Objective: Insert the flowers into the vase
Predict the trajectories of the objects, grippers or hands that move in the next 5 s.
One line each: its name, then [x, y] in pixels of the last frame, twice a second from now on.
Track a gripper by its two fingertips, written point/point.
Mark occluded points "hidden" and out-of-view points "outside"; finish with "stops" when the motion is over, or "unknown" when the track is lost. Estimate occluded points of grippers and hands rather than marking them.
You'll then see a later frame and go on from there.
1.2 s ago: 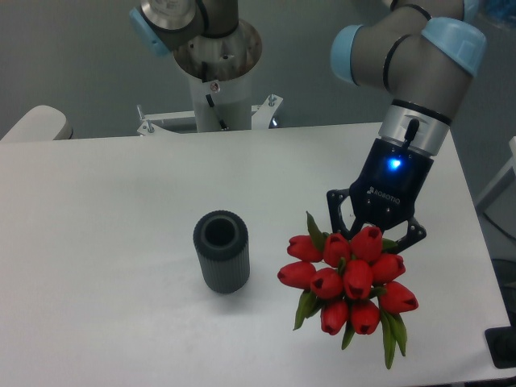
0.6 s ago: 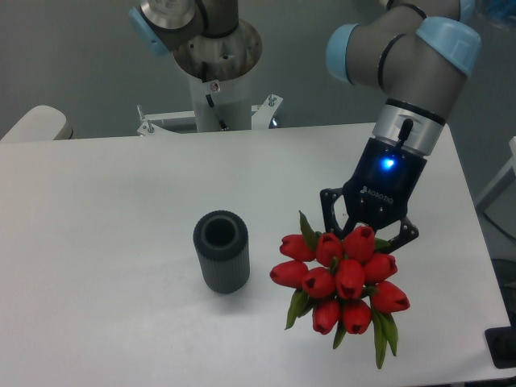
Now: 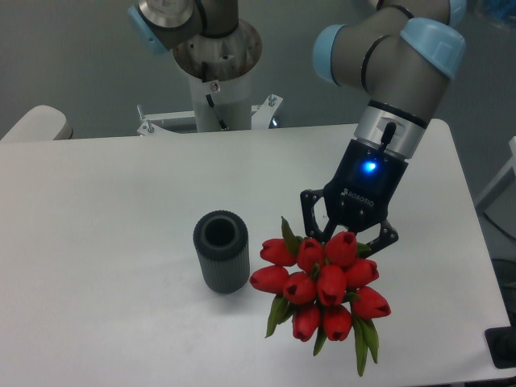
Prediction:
red tulip bouquet: [323, 289] [297, 271] [252, 227] [222, 202] [203, 189] [196, 180] [193, 178] [200, 189] [206, 199] [211, 206] [212, 212]
gripper: [327, 279]/[312, 271] [299, 272]/[284, 262] [257, 239]/[243, 229] [229, 227]/[215, 215] [212, 221]/[200, 209] [207, 214]/[195, 202] [203, 213]/[192, 203] [211, 219]/[201, 208] [215, 229]/[204, 218] [221, 232]/[210, 221] [220, 235]/[208, 222]

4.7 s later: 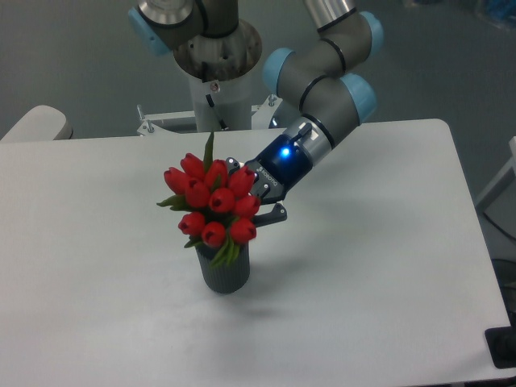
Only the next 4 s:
red tulip bouquet: [214, 209] [211, 214] [215, 221] [215, 222] [208, 222] [202, 222] stops
gripper: [224, 234]/[213, 222] [222, 237]/[208, 222] [242, 243]/[207, 207] [244, 242]/[209, 207] [259, 241]/[224, 209] [325, 228]/[284, 203] [422, 232]/[372, 213] [479, 246]/[424, 221] [468, 265]/[415, 235]

